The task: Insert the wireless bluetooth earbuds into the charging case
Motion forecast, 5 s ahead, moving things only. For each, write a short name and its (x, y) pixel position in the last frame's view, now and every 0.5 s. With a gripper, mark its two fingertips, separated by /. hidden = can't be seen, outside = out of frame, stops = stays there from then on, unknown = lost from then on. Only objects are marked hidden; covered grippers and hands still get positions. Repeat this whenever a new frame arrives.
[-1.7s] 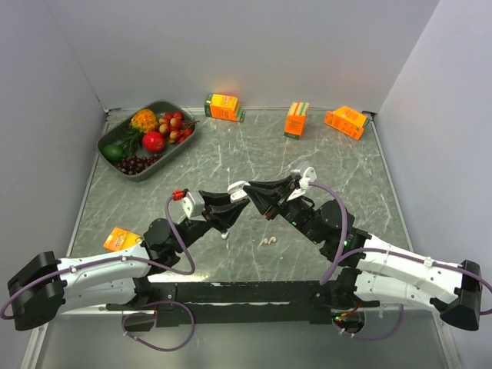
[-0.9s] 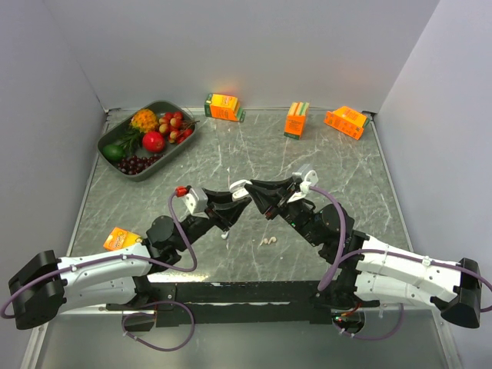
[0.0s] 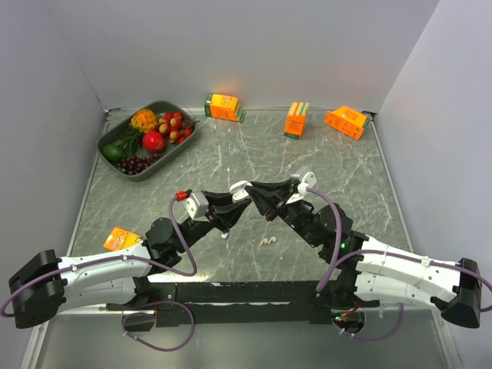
white charging case: (241, 191) (242, 190) (243, 189) (244, 189) (244, 189) (243, 189) (239, 189) (234, 190) stops
robot's right gripper: (246, 185)/(249, 182) (247, 185)/(250, 182) (248, 183)/(251, 181) (249, 182)/(252, 180) (248, 185)/(256, 179) (246, 185)/(262, 174) (259, 176)/(277, 167) (253, 190)/(265, 182) (246, 190)/(262, 179) (242, 191)/(258, 180) (239, 190)/(256, 178)

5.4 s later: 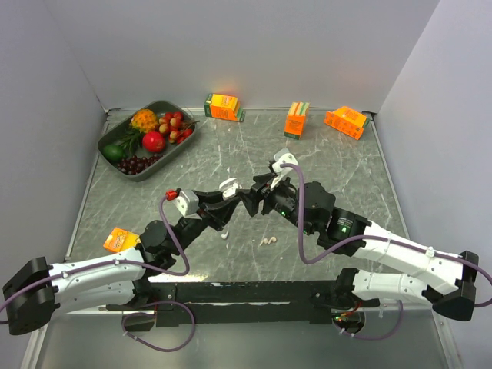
robot's right gripper: (236, 190)/(253, 177) (243, 183)/(260, 171) (241, 185)/(259, 174) (238, 187)/(255, 174) (238, 187)/(256, 175) (236, 188)/(254, 175) (233, 188)/(251, 176) (244, 181)/(262, 169) (238, 187)/(255, 174) (237, 189)/(254, 176) (245, 187)/(262, 176)

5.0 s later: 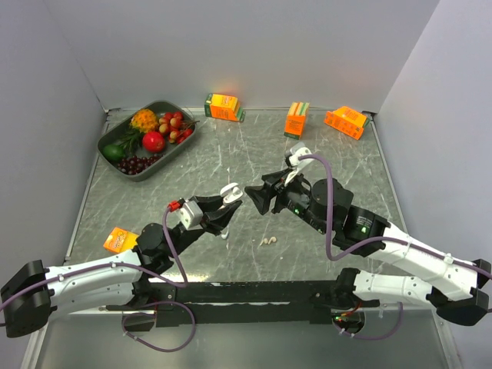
white charging case: (231, 193) (231, 194) (232, 195) (233, 195) (234, 196) (234, 196) (234, 195) (235, 194) (239, 191) (244, 187) (245, 186)
robot's left gripper: (236, 194)/(242, 201) (237, 196)/(242, 202) (238, 197)/(243, 204) (238, 197)/(244, 204) (239, 197)/(244, 204) (239, 198)/(244, 204) (239, 198)/(245, 204) (241, 196)/(246, 202) (245, 194)/(250, 201) (252, 191)/(256, 196) (252, 191)/(257, 196)
robot's right gripper: (245, 187)/(262, 176) (239, 193)/(254, 181) (233, 198)/(247, 185) (235, 198)/(247, 187) (233, 197)/(245, 187) (234, 196)/(243, 189) (236, 194)/(242, 189) (238, 192)/(244, 187) (242, 190)/(248, 185) (247, 184)/(254, 179) (248, 183)/(254, 179)

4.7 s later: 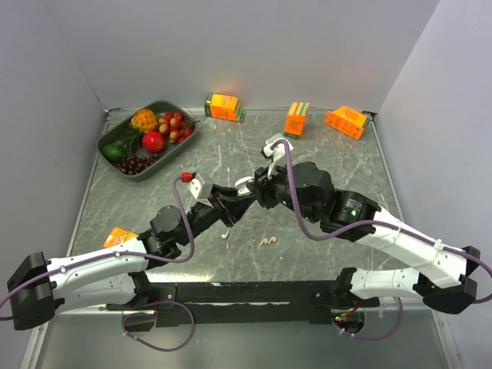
white charging case: (245, 186) (245, 186) (245, 187) (246, 190) (246, 195) stops
robot's left gripper: (252, 191)/(257, 196) (252, 191)/(257, 197) (252, 191)/(257, 197) (253, 192)/(258, 198) (257, 203)/(261, 209) (251, 205)/(256, 212) (249, 201)/(254, 208) (252, 199)/(257, 205) stops
robot's right gripper: (248, 184)/(254, 179) (249, 183)/(253, 179) (249, 183)/(254, 180) (251, 183)/(255, 179) (259, 163)/(264, 160) (251, 178)/(256, 175) (244, 190)/(248, 186) (243, 192)/(247, 189) (243, 190)/(247, 187) (242, 191)/(246, 188) (239, 194)/(243, 191)

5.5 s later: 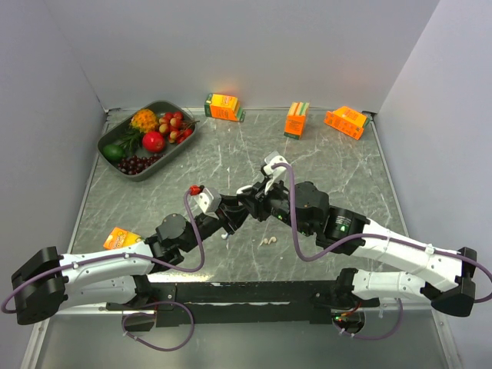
robot's right gripper: (238, 194)/(242, 191) (238, 195)/(242, 192) (237, 196)/(247, 188) (240, 193)/(250, 185) (242, 192)/(251, 185) (237, 198)/(246, 190) (231, 196)/(241, 189) (232, 196)/(244, 188) (235, 198)/(249, 190) (240, 198)/(256, 187) (233, 197)/(252, 186)

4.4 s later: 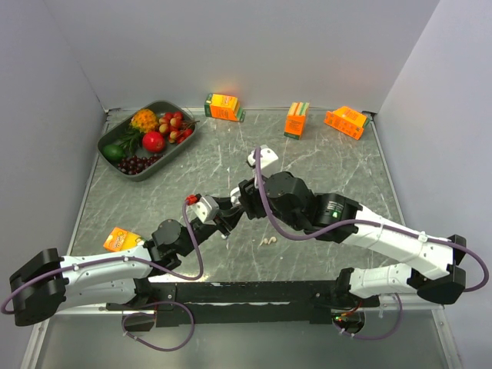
white charging case: (239, 196) (239, 196) hidden (238, 195) (238, 195) (237, 194) (236, 193) (237, 193) (237, 193) (235, 192) (217, 190)
white earbud: hidden hidden hidden hidden hidden (242, 195) (242, 194) (242, 193) hidden (239, 194) (223, 191)
robot's left gripper: (244, 197)/(250, 203) (244, 197)/(249, 203) (243, 196)/(249, 202) (243, 196)/(249, 202) (243, 196)/(248, 202) (242, 196)/(247, 202) (241, 195)/(247, 201) (241, 194)/(246, 200) (241, 194)/(247, 200) (240, 194)/(246, 200) (225, 192)/(231, 197)
robot's right gripper: (240, 198)/(253, 189) (234, 196)/(253, 185) (229, 200)/(247, 189) (232, 198)/(251, 187) (235, 199)/(254, 188) (243, 194)/(263, 183) (246, 193)/(265, 182) (239, 199)/(258, 187) (238, 200)/(256, 188) (240, 197)/(258, 186) (258, 192)/(277, 183)

